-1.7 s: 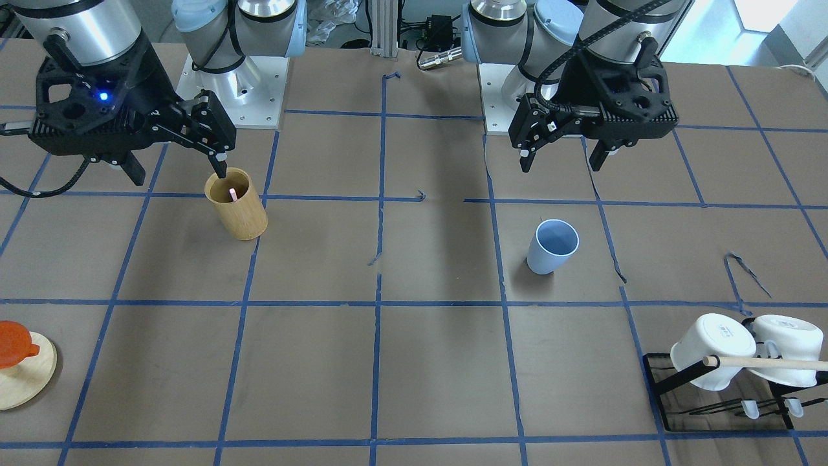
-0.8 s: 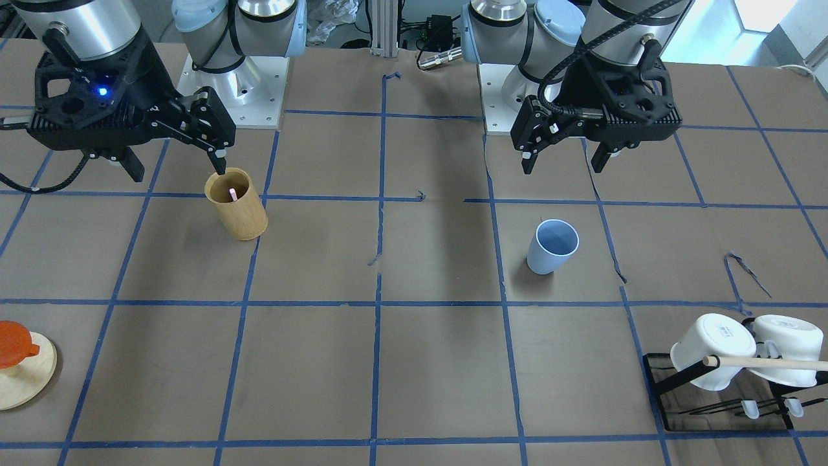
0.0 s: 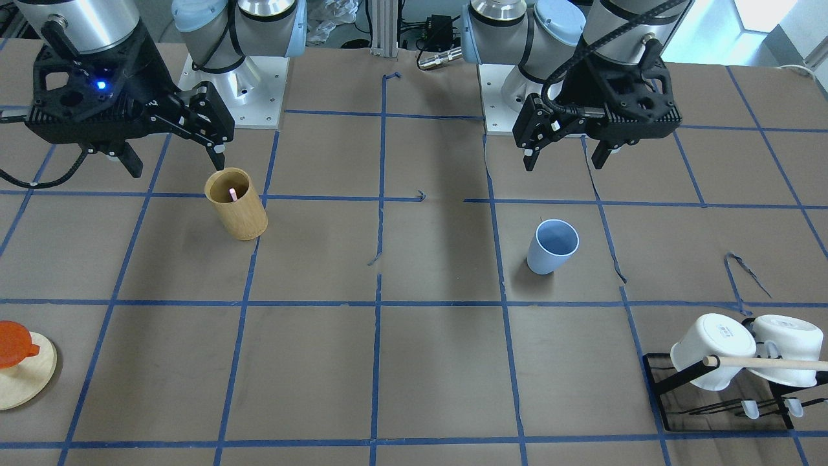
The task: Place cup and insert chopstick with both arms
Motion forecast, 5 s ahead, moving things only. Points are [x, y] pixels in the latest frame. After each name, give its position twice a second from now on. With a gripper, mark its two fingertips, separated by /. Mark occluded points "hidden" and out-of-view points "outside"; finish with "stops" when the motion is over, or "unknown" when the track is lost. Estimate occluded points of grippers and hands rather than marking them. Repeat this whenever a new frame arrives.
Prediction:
light blue cup: [552, 246] [552, 246] [552, 246] [552, 246] [550, 250] [533, 262] [463, 290] [405, 314] [391, 322] [377, 331] [373, 334]
robot's left gripper: [593, 165]/[531, 167] [574, 193]/[520, 193] [570, 221]/[526, 222] [563, 236]/[527, 237] [546, 241]/[532, 241] [522, 251]/[520, 251] [450, 268]/[448, 268] [385, 305]/[383, 306] [364, 325]/[359, 326] [406, 315]/[360, 323] [494, 246]/[431, 247]
robot's right gripper: [219, 166]/[143, 172] [218, 165]/[142, 171] [218, 163]/[142, 168] [232, 169]/[164, 173] [252, 180]/[193, 182] [253, 188]/[200, 187] [249, 194]/[214, 194] [245, 200]/[221, 200] [242, 200]/[224, 200] [230, 199]/[222, 198] [227, 196]/[221, 196]

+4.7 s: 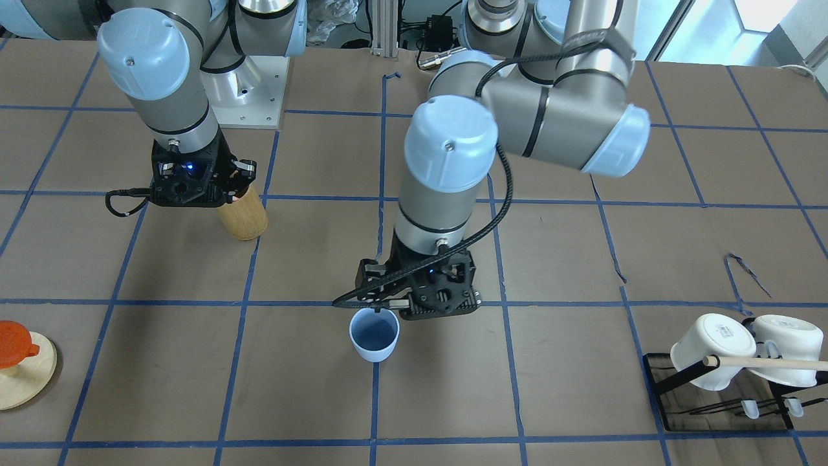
pink chopstick: hidden hidden hidden [234, 176] [282, 200] [320, 230] [346, 268] [366, 301] [367, 319] [367, 336] [367, 352]
robot's left gripper: [438, 301]/[380, 308] [520, 211]/[457, 210] [574, 148]/[513, 142] [608, 145]/[545, 140] [611, 146]/[548, 141] stops
robot's right gripper: [228, 198]/[222, 198] [226, 192]/[220, 192] [210, 169]/[203, 169] [203, 155]/[195, 154] [297, 195]/[289, 195] [352, 234]/[344, 234] [360, 275]/[352, 275] [368, 284]/[361, 284] [368, 296]/[361, 296] [374, 297]/[357, 297] [388, 291]/[331, 292]

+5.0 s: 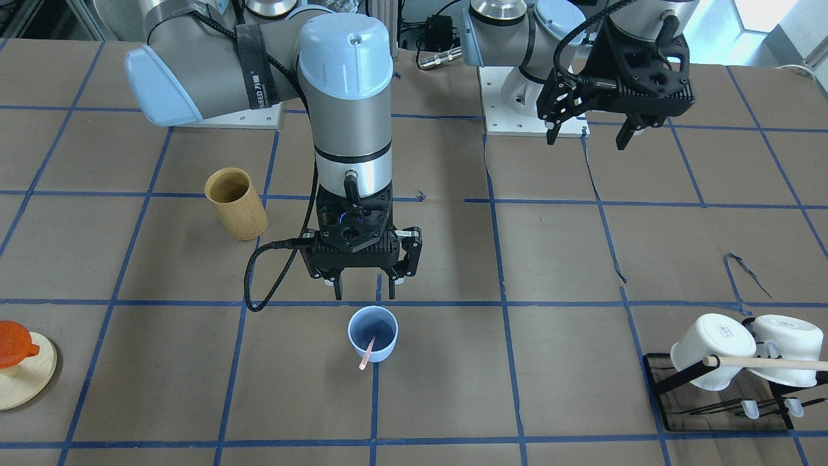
robot's right gripper: [390, 292]/[334, 293] [357, 282]/[295, 283] [348, 284]/[286, 285] [345, 283]/[287, 285] [347, 283]/[290, 285] [323, 268]/[263, 269] [244, 200]/[177, 204] [221, 164]/[146, 169] [217, 165]/[142, 169] [216, 164]/[141, 168] [219, 156]/[144, 160]

